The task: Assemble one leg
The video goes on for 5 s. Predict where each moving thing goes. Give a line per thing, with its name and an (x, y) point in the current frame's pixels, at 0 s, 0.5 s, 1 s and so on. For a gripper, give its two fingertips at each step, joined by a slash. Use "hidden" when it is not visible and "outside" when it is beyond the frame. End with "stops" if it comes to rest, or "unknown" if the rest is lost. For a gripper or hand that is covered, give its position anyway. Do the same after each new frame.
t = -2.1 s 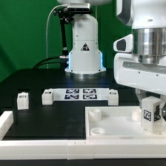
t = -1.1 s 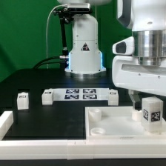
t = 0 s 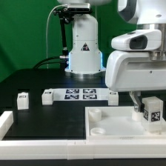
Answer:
white table leg with markers: (153, 115) (153, 115) (153, 115) (153, 116) (153, 116) (153, 116) (153, 116) (153, 117) (154, 117) stops
gripper: (142, 112)/outside (148, 111)/(162, 111) (145, 110)/(159, 113) (147, 109)/(155, 114) (146, 108)/(162, 115) (139, 108)/outside (138, 112)/outside (144, 113)/(163, 113) (147, 112)/(162, 114) (147, 111)/(156, 115) (146, 110)/(156, 116)

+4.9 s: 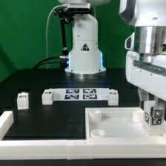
gripper: (147, 111)/(154, 115) (137, 110)/outside (135, 111)/outside (136, 112)/outside (145, 112)/(160, 114) (148, 112)/(157, 116) (151, 112)/(154, 116) (148, 109)/(165, 118) (144, 109)/outside (138, 112)/outside (143, 113)/(163, 114)

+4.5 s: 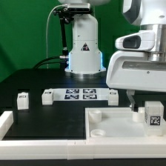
white table leg with markers: (154, 119) (153, 118) (152, 118) (153, 118) (153, 118) (154, 119) (153, 118) (152, 118) (150, 118) (141, 117) (132, 117)
white square tabletop: (127, 125) (126, 125) (125, 125) (127, 125) (127, 125) (127, 125) (127, 125) (127, 125) (125, 125) (118, 124) (111, 123)
gripper: (138, 112)/outside (143, 113)/(163, 114) (145, 112)/(160, 115) (148, 111)/(156, 115) (146, 109)/(159, 118) (144, 108)/outside (138, 109)/outside (136, 111)/outside (142, 112)/(161, 114) (142, 112)/(157, 115) (126, 109)/(137, 114)

